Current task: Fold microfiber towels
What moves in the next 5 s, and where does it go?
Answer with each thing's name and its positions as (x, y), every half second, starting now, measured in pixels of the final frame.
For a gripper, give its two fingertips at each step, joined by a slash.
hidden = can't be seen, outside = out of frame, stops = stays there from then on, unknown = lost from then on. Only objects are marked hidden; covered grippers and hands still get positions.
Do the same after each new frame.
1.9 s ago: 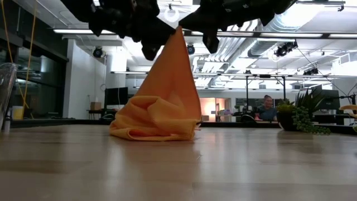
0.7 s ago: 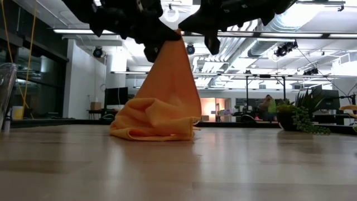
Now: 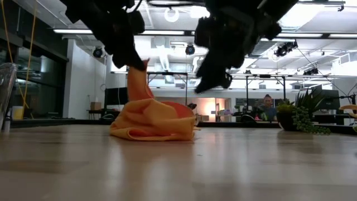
orange microfiber towel: (151, 115) (148, 115) (145, 112) (145, 105) (144, 97) (158, 77) (169, 84) (169, 95) (167, 102) (164, 106) (157, 115)
robot's left gripper: (144, 70)/(144, 70) (138, 77)/(138, 77) (138, 77)/(138, 77) (139, 77)/(139, 77) (142, 65)/(142, 65) (142, 24)/(142, 24) (143, 39)/(143, 39) (139, 68)/(139, 68) (108, 78)/(108, 78) (102, 92)/(102, 92) (115, 96)/(115, 96)
robot's right gripper: (199, 77)/(198, 92) (202, 126)/(200, 133) (175, 108)/(177, 118) (177, 119)/(178, 123) (183, 99)/(183, 99) (212, 56)/(212, 56) (211, 52)/(211, 52) (225, 66)/(225, 66) (250, 78)/(250, 78) (231, 78)/(231, 78) (223, 93)/(223, 93)

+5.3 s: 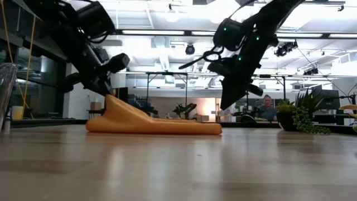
orange microfiber towel: (146, 122) (150, 125) (151, 126) (153, 126) (153, 126) (156, 125) (159, 124) (160, 121) (160, 123) (158, 124) (156, 125)
robot's left gripper: (113, 98)/(113, 98) (127, 105)/(127, 105) (126, 112)/(126, 112) (126, 112)/(126, 112) (126, 112)/(126, 112) (126, 112)/(126, 112) (126, 112)/(126, 112) (123, 111)/(123, 111) (126, 113)/(126, 113) (123, 114)/(126, 114) (116, 101)/(123, 100)
robot's right gripper: (222, 109)/(222, 109) (207, 101)/(207, 101) (203, 111)/(209, 117) (193, 115)/(203, 125) (185, 115)/(196, 126) (183, 112)/(189, 120) (187, 113)/(187, 113) (203, 109)/(203, 109) (208, 113)/(208, 113) (208, 113)/(208, 113) (205, 106)/(216, 113)

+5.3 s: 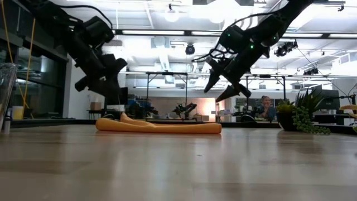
orange microfiber towel: (155, 126) (155, 126) (154, 126) (154, 126) (148, 126) (142, 127) (139, 127) stops
robot's left gripper: (114, 99)/(121, 96) (113, 124)/(113, 124) (110, 129)/(110, 129) (107, 130)/(107, 130) (94, 124)/(94, 124) (96, 122)/(96, 122) (87, 125)/(87, 125) (67, 127)/(67, 127) (104, 111)/(104, 111) (97, 132)/(97, 132) (93, 122)/(93, 122)
robot's right gripper: (205, 93)/(216, 102) (203, 92)/(214, 101) (197, 103)/(206, 111) (205, 126)/(205, 126) (214, 131)/(214, 131) (193, 124)/(193, 124) (192, 135)/(192, 135) stops

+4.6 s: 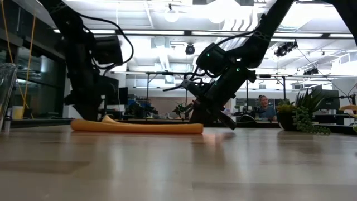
orange microfiber towel: (135, 127) (140, 127) (144, 127) (148, 127) (148, 127) (170, 127) (197, 128) (224, 129) (239, 121) (224, 117) (216, 116)
robot's left gripper: (92, 130)/(92, 130) (94, 120)/(94, 120) (127, 62)/(127, 62) outside (129, 7)/(129, 7) (129, 9)/(129, 9) stops
robot's right gripper: (194, 137)/(194, 137) (193, 133)/(193, 133) (192, 96)/(192, 96) (197, 103)/(208, 109) (195, 126)/(210, 130) (196, 130)/(205, 132) (211, 134)/(211, 134) (261, 128)/(261, 128) (251, 107)/(251, 107) (222, 97)/(222, 97) (200, 97)/(200, 97)

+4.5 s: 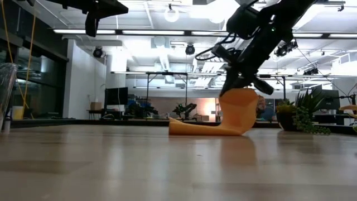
orange microfiber towel: (224, 117) (216, 116) (208, 115) (200, 116) (198, 120) (196, 124) (196, 124) (196, 124) (200, 124) (211, 123) (231, 122)
robot's right gripper: (222, 97)/(222, 97) (200, 97)/(200, 97) (196, 101)/(196, 102) (178, 74)/(185, 87) (179, 51)/(184, 66) (224, 105)/(237, 112) (220, 116)/(234, 121) (213, 122)/(227, 125) (213, 132)/(227, 134) (225, 130)/(225, 130) (260, 101)/(260, 101)

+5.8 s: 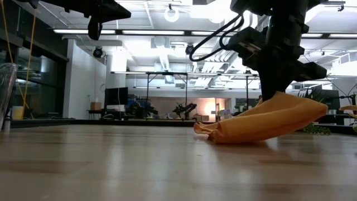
orange microfiber towel: (264, 120) (283, 116) (324, 101) (350, 87) hidden hidden hidden hidden hidden hidden hidden
robot's right gripper: (269, 105)/(269, 105) (265, 91)/(265, 91) (320, 26)/(320, 26) outside outside outside outside outside outside outside outside

